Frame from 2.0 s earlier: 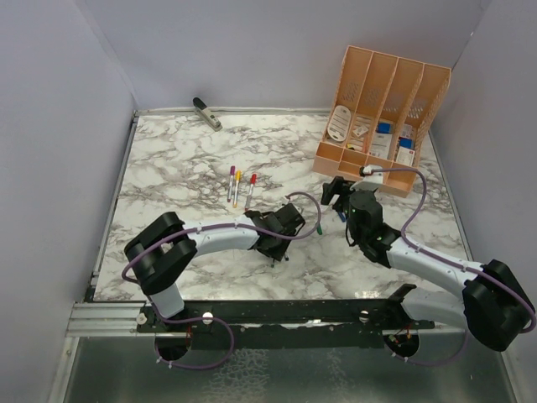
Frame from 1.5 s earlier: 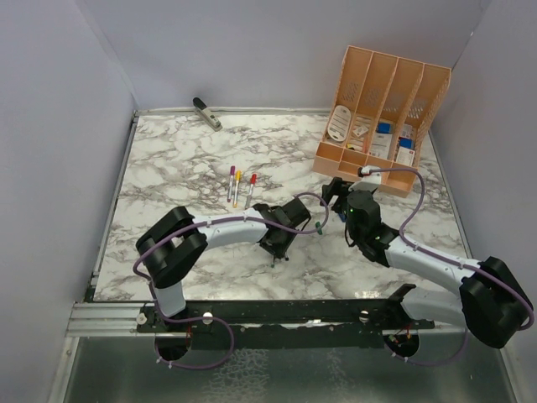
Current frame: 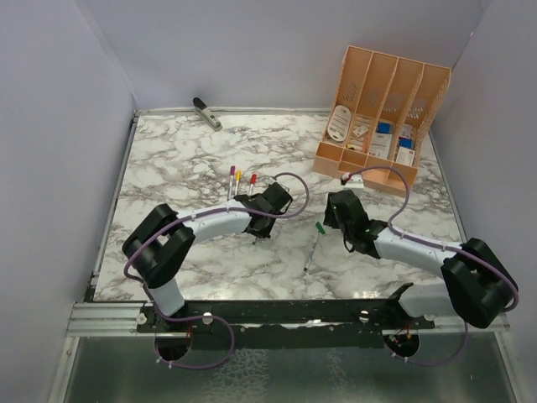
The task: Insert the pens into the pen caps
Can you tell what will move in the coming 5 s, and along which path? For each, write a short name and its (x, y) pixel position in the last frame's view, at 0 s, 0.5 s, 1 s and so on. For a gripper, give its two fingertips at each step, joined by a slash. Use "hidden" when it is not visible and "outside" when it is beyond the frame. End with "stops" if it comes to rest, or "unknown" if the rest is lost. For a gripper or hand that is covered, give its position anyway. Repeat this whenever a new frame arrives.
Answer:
white pen with green tip: (263, 226) hidden hidden hidden hidden hidden (286, 196) (290, 195) (293, 194) stops
green pen cap: (320, 228) hidden hidden hidden hidden hidden (303, 167) stops
robot's left gripper: (259, 230)/(261, 231) (263, 205)/(264, 206) (266, 204)/(267, 205) (261, 197)/(263, 197) (265, 197)/(267, 198) (270, 206)/(271, 207) (285, 201)/(287, 202) (291, 204)/(293, 205) (294, 199)/(295, 201) stops
robot's right gripper: (327, 210)/(338, 211) (316, 218)/(325, 217) (316, 225)/(323, 224) (315, 223)/(318, 223) (308, 204)/(311, 204) (305, 167)/(308, 166) (304, 163)/(306, 162) stops

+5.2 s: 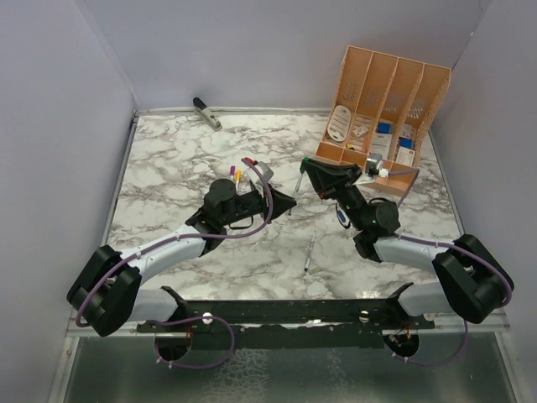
white pen with green tip: (295, 194) (295, 194) (295, 194) (295, 194) (295, 194) (291, 194) (285, 193) (280, 193) (278, 190) (273, 188) (267, 193)
green pen cap: (304, 165) (304, 165) (303, 166) (303, 166) (300, 173) (296, 174) (290, 174) (285, 173) (282, 171) (278, 170) (273, 175)
robot's left gripper: (295, 200)/(296, 201) (295, 200)/(296, 201) (295, 200)/(296, 201) (295, 200)/(296, 201) (294, 200)/(295, 201) (290, 199)/(291, 200) (286, 194)/(287, 195) (279, 192)/(281, 193) (275, 188)/(277, 189) (271, 192)/(272, 193) (265, 197)/(267, 197)
robot's right gripper: (304, 162)/(306, 160) (305, 162)/(307, 160) (304, 162)/(306, 161) (304, 163)/(305, 161) (301, 170)/(302, 168) (297, 174)/(298, 173) (291, 172)/(292, 171) (286, 172)/(288, 171) (280, 171)/(286, 168) (307, 146)/(317, 144) (317, 163)/(328, 162)

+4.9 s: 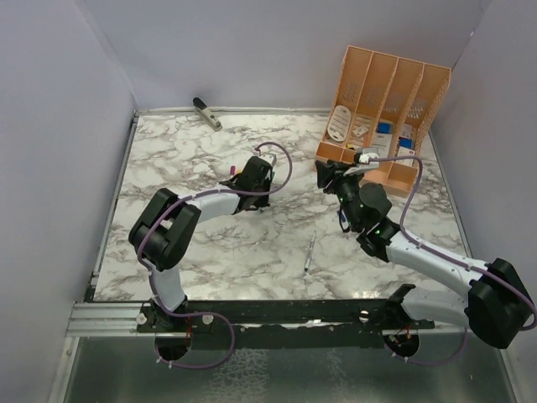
white pen with blue tip: (310, 254) (310, 254) (310, 254) (310, 254) (310, 254) (310, 254) (309, 253) (305, 251) (298, 248) (289, 241) (285, 238)
robot's left gripper: (265, 198)/(267, 198) (260, 195)/(267, 196) (258, 189)/(268, 191) (278, 202)/(289, 207) (293, 229)/(305, 238) (301, 237)/(313, 249) (301, 244)/(313, 256) (301, 248)/(308, 255) (289, 249)/(295, 255) (275, 250)/(282, 255) (270, 245)/(276, 250)
robot's right gripper: (317, 161)/(327, 160) (318, 164)/(328, 164) (322, 164)/(334, 163) (346, 169)/(357, 172) (351, 176)/(361, 180) (356, 179)/(366, 183) (363, 183)/(372, 188) stops

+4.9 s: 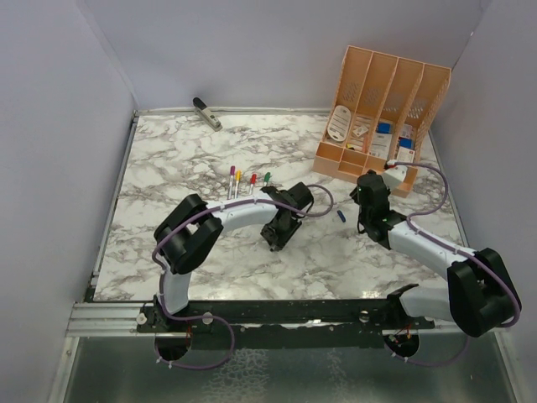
white pen with blue tip: (285, 238) (286, 238) (287, 239) (287, 239) (287, 238) (287, 238) (286, 238) (285, 238) (280, 232) (268, 215) (271, 207)
robot's left gripper: (269, 246)/(276, 250) (270, 244)/(277, 250) (274, 240)/(281, 247) (284, 234)/(290, 241) (285, 234)/(291, 240) (285, 237)/(289, 241) (284, 240)/(287, 243) (285, 242)/(286, 243) (280, 235)/(281, 236) (273, 209)/(274, 209) (276, 204)/(277, 205)
robot's right gripper: (361, 183)/(369, 188) (359, 182)/(368, 186) (358, 181)/(367, 185) (357, 180)/(365, 184) (357, 179)/(365, 184) (358, 178)/(366, 183) (360, 178)/(368, 183) (361, 177)/(369, 182) (363, 183)/(371, 188) (352, 193)/(360, 196) (339, 206)/(347, 207)

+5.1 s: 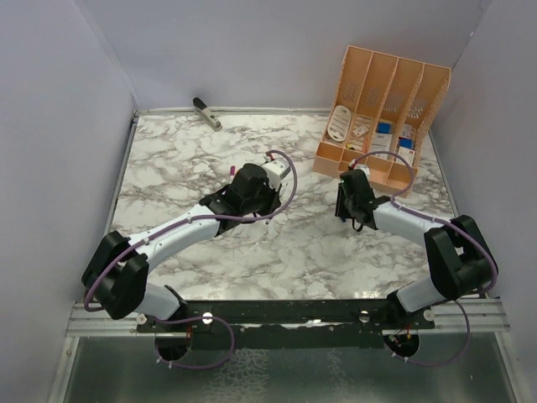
white pen with blue tip: (273, 206) (277, 200) (275, 195) (273, 192) (273, 191) (274, 192) (277, 197) (287, 199) (294, 198) (297, 194) (299, 190)
blue pen cap: (341, 216) (341, 216) (339, 217) (338, 217) (338, 217) (337, 217) hidden (310, 160) (312, 154) (312, 152) (311, 156)
robot's left gripper: (279, 202)/(280, 203) (282, 195)/(283, 196) (279, 192)/(280, 192) (277, 188)/(278, 188) (278, 188)/(278, 188) (278, 186)/(279, 187) (280, 191)/(281, 191) (290, 198)/(290, 199) (296, 198)/(296, 198) (300, 189)/(300, 189) (301, 189)/(301, 189)
robot's right gripper: (339, 209)/(348, 210) (336, 210)/(347, 211) (337, 212)/(344, 213) (335, 213)/(341, 213) (333, 215)/(340, 216) (335, 215)/(339, 215) (328, 197)/(331, 198) (311, 159)/(314, 159) (313, 147)/(315, 146) (312, 152)/(314, 150) (311, 155)/(313, 153)

